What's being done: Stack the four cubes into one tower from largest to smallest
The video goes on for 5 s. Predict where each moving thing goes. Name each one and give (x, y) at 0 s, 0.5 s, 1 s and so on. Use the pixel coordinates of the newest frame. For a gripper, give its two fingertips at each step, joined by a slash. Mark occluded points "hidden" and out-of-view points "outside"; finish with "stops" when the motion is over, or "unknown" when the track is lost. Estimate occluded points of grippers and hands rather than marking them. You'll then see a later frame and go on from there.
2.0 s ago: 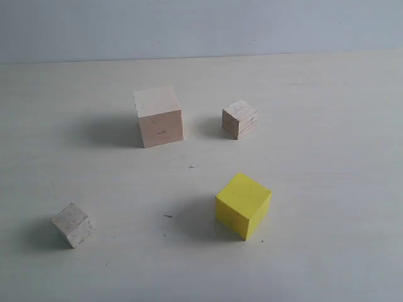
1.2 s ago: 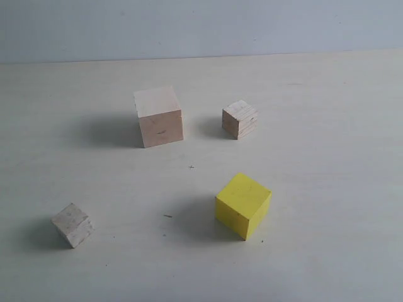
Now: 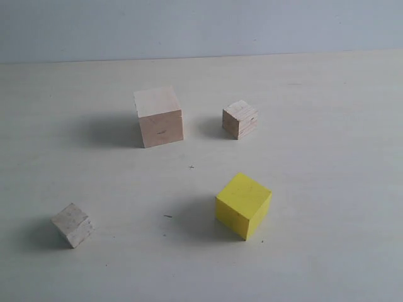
large wooden cube: (159, 117) (159, 117) (159, 117) (159, 117) (159, 117) (159, 117) (159, 117) (159, 117) (159, 117) (164, 122) (170, 127)
robot's left gripper: outside outside (32, 71)/(33, 71) (42, 58)/(42, 58) (43, 45)/(43, 46) (47, 34)/(48, 34) (113, 58)/(114, 58) (148, 52)/(148, 52) (160, 87)/(161, 87) (166, 114)/(166, 114) (170, 77)/(170, 77)
robot's right gripper: outside outside (228, 119)/(228, 119) outside (373, 58)/(374, 58) (256, 115)/(256, 115) (251, 88)/(251, 88) (245, 87)/(245, 87) stops

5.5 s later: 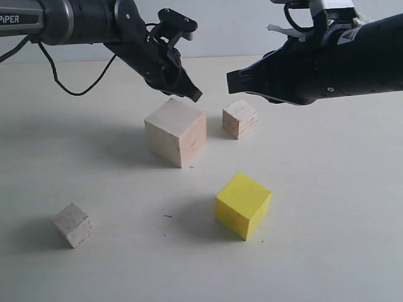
large wooden cube: (176, 132) (176, 138) (177, 144) (179, 151) (183, 154) stops
robot's left gripper: (187, 92)/(187, 92) (175, 108)/(176, 108) (178, 114)/(179, 114) (185, 122)/(185, 122) (196, 123)/(196, 123) (199, 124)/(199, 124) (199, 123)/(199, 124) (183, 46)/(183, 47) (72, 22)/(73, 22) outside outside
robot's right gripper: (244, 87)/(245, 87) (244, 87)/(245, 87) (244, 91)/(244, 90) (244, 91)/(244, 90) (244, 91)/(244, 91) (244, 91)/(244, 91) (244, 91)/(244, 91) (250, 101)/(250, 101) (256, 128)/(256, 128) (259, 141)/(259, 141) (235, 181)/(257, 160)

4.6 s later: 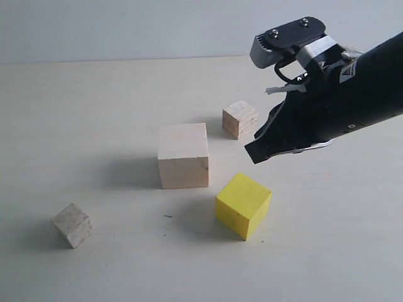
yellow cube: (243, 206) (243, 206) (243, 206) (243, 208) (244, 201) (245, 143) (225, 105) (203, 111) (188, 118) (183, 122) (182, 125)
robot's right gripper: (259, 142)/(259, 142) (228, 196)/(256, 166) (223, 207)/(248, 176) (224, 218)/(248, 188) (229, 217)/(253, 193) (225, 152)/(254, 130) (198, 88)/(233, 74) (164, 104)/(208, 101) (165, 106)/(207, 110) (166, 113)/(207, 117) (159, 116)/(200, 119)

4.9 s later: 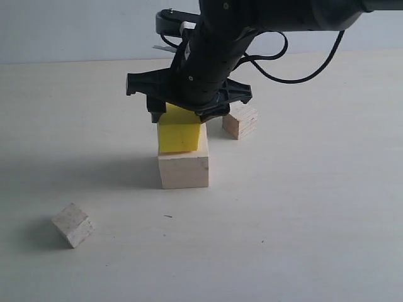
yellow cube: (179, 125) (188, 124) (186, 125) (185, 126) stops
robot's right gripper: (156, 117)/(198, 120) (165, 117)/(206, 119) (161, 118)/(203, 120) (161, 118)/(203, 120) (160, 117)/(204, 122) (161, 123)/(205, 130) (158, 125)/(202, 133) (158, 124)/(202, 132) (159, 120)/(202, 127) (158, 120)/(201, 126) (160, 123)/(203, 128)

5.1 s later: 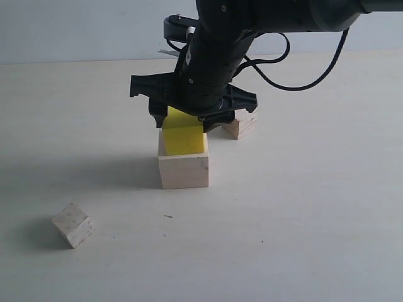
robot's right gripper: (160, 123)/(203, 128) (160, 123)/(203, 128) (159, 123)/(204, 128) (159, 123)/(204, 129) (157, 124)/(203, 130) (157, 115)/(203, 122) (184, 66)/(235, 65) (273, 67)/(294, 51) (267, 97)/(284, 87) (223, 111)/(251, 91) (227, 116)/(256, 100)

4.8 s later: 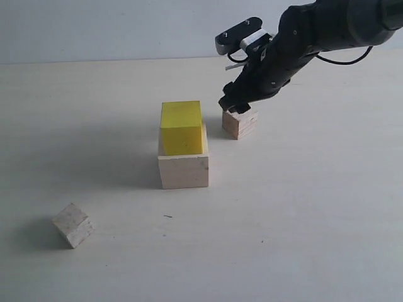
small striped wooden cube: (240, 119) (240, 119) (243, 113) (254, 91) (245, 57) (199, 69) (172, 70) (185, 93) (184, 92) (187, 89) (185, 95)
robot's right gripper: (229, 108)/(257, 91) (225, 119)/(254, 105) (225, 129)/(253, 115) (229, 129)/(251, 118) (227, 51)/(264, 45) (183, 71)/(222, 69) (144, 66)/(188, 64) (165, 95)/(205, 91) (162, 91)/(202, 91) (166, 88)/(205, 89) (167, 94)/(205, 94)

